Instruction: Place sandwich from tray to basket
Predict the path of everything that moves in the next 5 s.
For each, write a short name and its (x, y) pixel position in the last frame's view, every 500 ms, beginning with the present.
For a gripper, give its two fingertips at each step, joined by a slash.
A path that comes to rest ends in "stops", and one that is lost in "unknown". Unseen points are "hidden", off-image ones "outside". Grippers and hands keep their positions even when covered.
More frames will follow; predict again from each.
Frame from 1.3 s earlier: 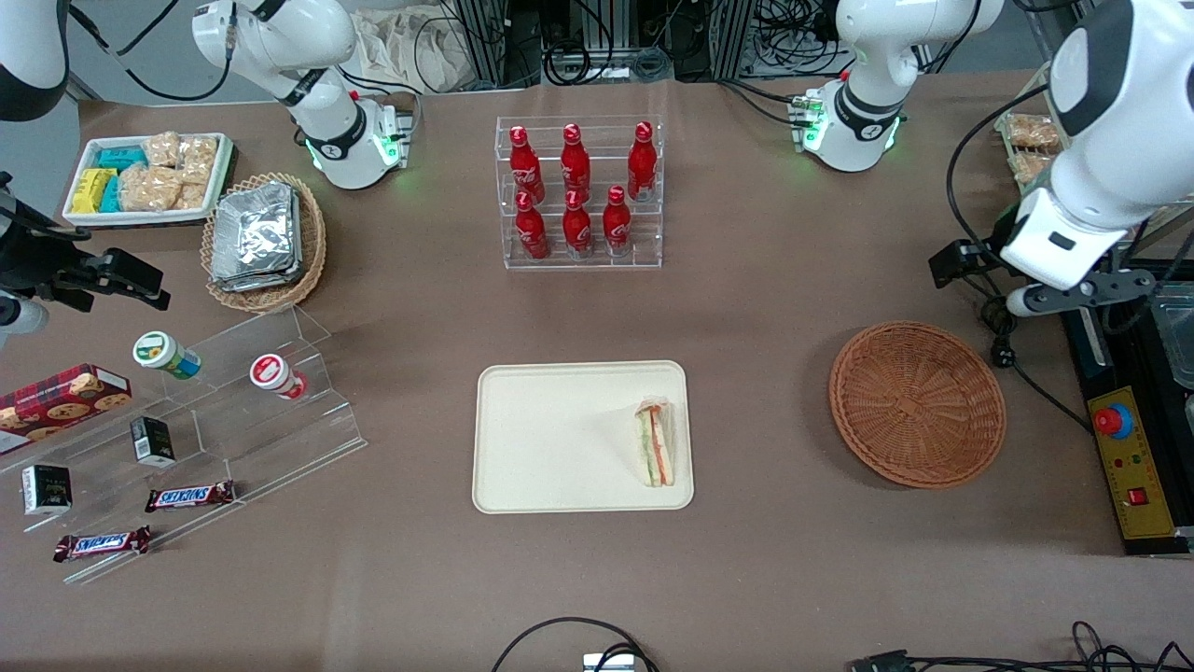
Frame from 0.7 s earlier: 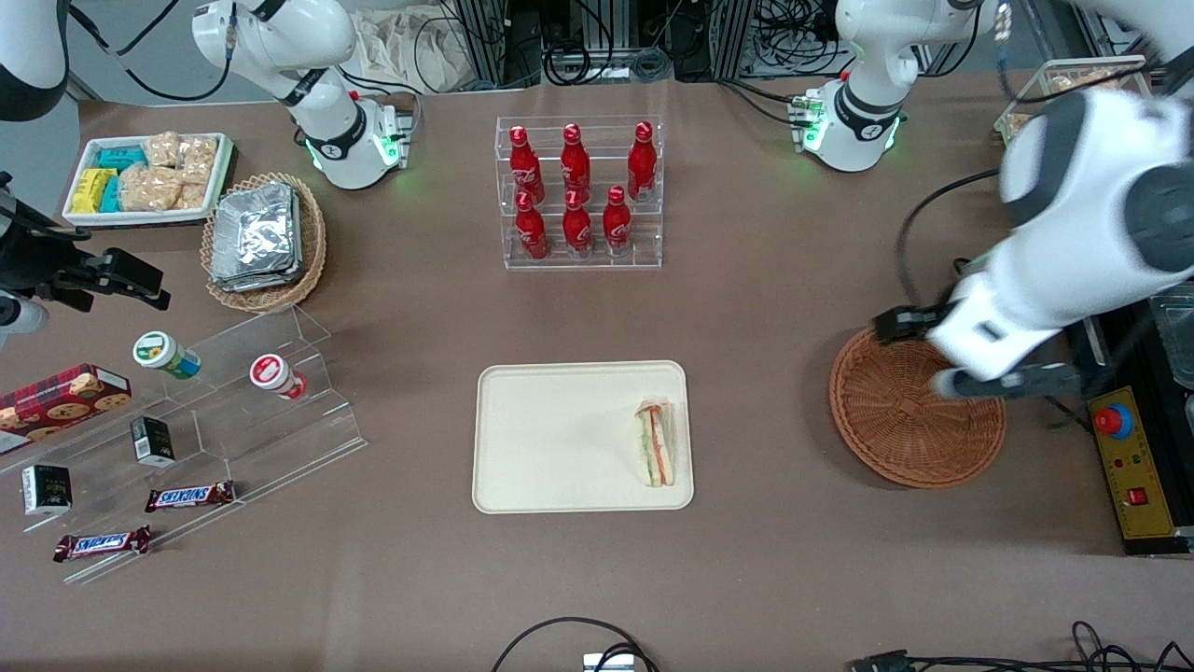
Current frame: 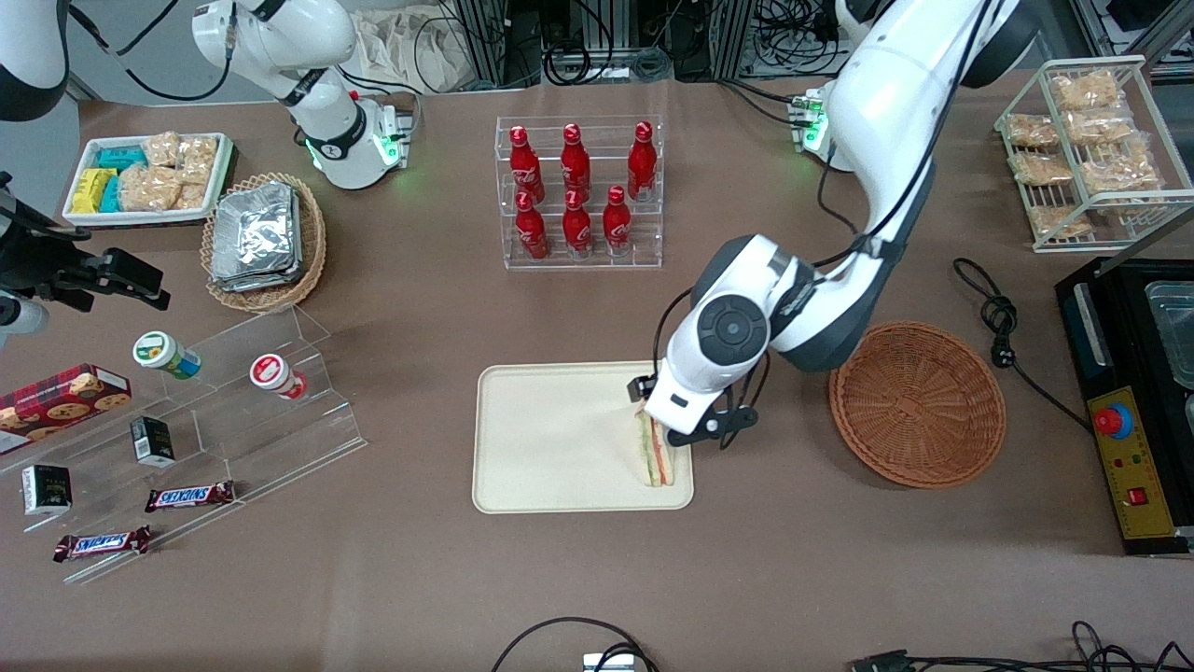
wrapped triangular sandwich: (655, 442) (655, 442) (655, 442) (657, 444) (660, 448) (817, 413) (848, 405) (891, 398) (913, 398) stops
gripper: (647, 396)/(699, 381) (631, 416)/(680, 401) (630, 422)/(677, 408) (635, 434)/(667, 424) (670, 432)/(684, 427) (778, 396)/(787, 391) (839, 381)/(846, 376) (884, 389)/(889, 383) (917, 398)/(920, 391) stops

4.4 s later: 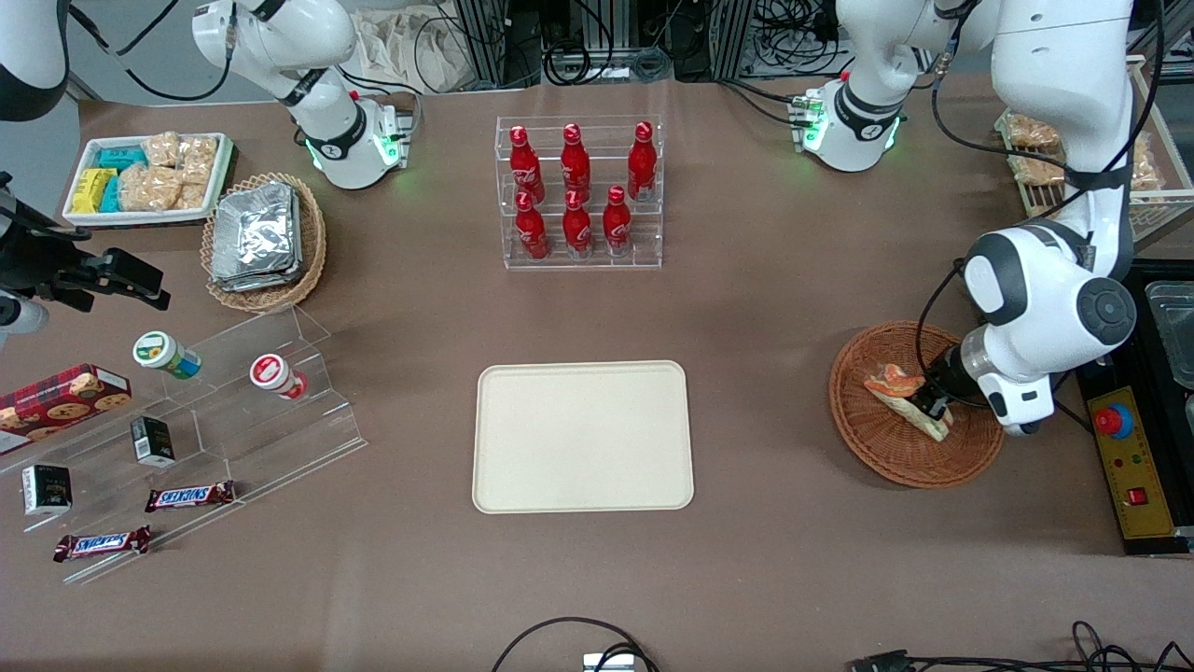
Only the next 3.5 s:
gripper: (911, 399)/(914, 392) (908, 398)/(913, 389) (906, 401)/(915, 386) (911, 378)/(958, 350) (976, 314)/(1043, 301) (948, 286)/(1016, 283) (907, 280)/(978, 284) (892, 275)/(966, 281)

